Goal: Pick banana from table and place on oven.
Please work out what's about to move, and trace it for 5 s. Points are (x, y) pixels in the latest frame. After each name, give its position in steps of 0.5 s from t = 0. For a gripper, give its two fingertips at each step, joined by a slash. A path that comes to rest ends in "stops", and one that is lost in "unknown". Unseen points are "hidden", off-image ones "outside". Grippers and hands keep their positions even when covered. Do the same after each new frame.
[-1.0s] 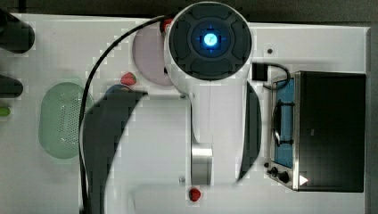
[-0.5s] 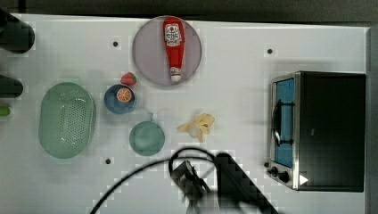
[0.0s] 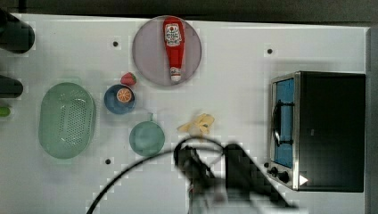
peeled yellow toy banana: (197, 127) (197, 127) (197, 127) (197, 127) hidden hidden (196, 118) (196, 114) (238, 113) (303, 122) (333, 127)
gripper: (222, 194)/(192, 157) (213, 144)/(192, 118) (213, 138)/(196, 116) (210, 137)/(195, 117) (204, 144)/(192, 130) (199, 129)/(194, 123) (202, 128)/(195, 120) (202, 133)/(194, 123) (233, 133)/(225, 121) (309, 144)/(303, 133) (343, 145)/(335, 138)

